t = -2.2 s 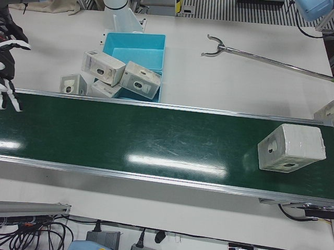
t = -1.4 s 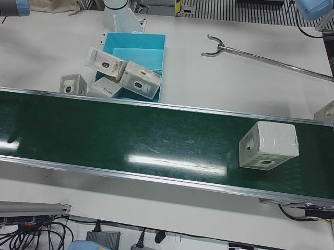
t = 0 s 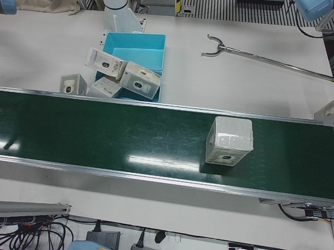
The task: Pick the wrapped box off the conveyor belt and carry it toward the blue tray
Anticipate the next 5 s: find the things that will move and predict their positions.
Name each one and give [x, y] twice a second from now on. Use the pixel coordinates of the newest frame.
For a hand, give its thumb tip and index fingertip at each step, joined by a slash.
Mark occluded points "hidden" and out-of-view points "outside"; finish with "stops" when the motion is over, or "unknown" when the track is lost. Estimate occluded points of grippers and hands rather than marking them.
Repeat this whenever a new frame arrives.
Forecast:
white plastic-wrapped box: [229, 141] [216, 140] [202, 138] [189, 137] [175, 135] [160, 133] [147, 132] [134, 130] [122, 129] [109, 128] [98, 126]

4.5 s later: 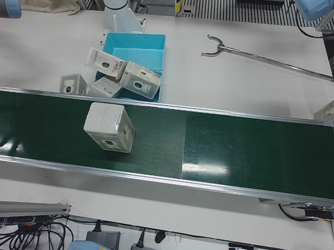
white plastic-wrapped box: [110, 128] [98, 126] [87, 125] [75, 123] [64, 122] [51, 120] [40, 119] [30, 117] [19, 116] [13, 114] [7, 111]

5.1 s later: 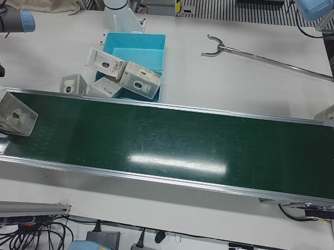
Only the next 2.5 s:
white plastic-wrapped box: [6, 111] [29, 90] [51, 70] [72, 53] [83, 56] [90, 58]
wrapped box with printed text: [331, 116] [331, 132] [331, 148] [330, 160] [321, 158] [315, 156]
five-fingered robot hand: [4, 89]/[6, 136] [23, 67]/[25, 107] [43, 45]/[44, 79] [61, 27]/[62, 55] [75, 32]/[74, 56] [85, 35]/[82, 57]

